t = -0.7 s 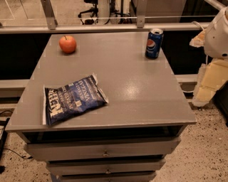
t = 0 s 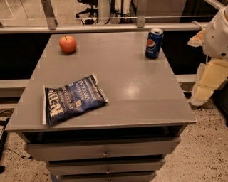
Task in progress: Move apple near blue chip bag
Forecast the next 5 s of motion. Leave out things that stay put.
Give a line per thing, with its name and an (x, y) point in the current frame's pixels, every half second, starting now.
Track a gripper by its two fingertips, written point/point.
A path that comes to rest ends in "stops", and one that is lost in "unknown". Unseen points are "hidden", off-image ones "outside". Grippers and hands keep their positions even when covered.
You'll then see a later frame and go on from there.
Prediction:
robot gripper: (196, 103)/(190, 43) (170, 94)/(163, 40) (145, 85)/(136, 38) (133, 80)/(128, 34) (114, 73)/(113, 32) (94, 62)/(99, 26) (79, 57)/(90, 23) (67, 53)/(84, 22) (59, 52)/(78, 25) (55, 52)/(74, 29) (56, 52)/(74, 32)

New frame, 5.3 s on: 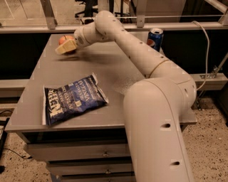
red apple: (68, 44) (68, 43) (70, 39) (78, 44) (86, 49) (95, 54) (106, 61) (108, 67) (107, 71) (105, 72) (104, 71)
robot gripper: (57, 52)/(74, 34) (61, 48)/(68, 38) (63, 44)/(69, 34) (72, 50)/(77, 38) (81, 56)/(86, 42) (90, 62)/(95, 46) (102, 70)/(105, 53) (105, 77)/(106, 58) (105, 81)/(104, 61) (106, 85)/(103, 61) (112, 91)/(105, 55)

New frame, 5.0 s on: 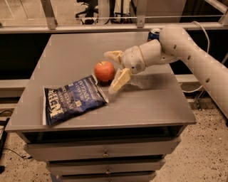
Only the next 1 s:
robot gripper: (112, 91)/(105, 55) (114, 90)/(108, 54) (119, 89)/(115, 52)

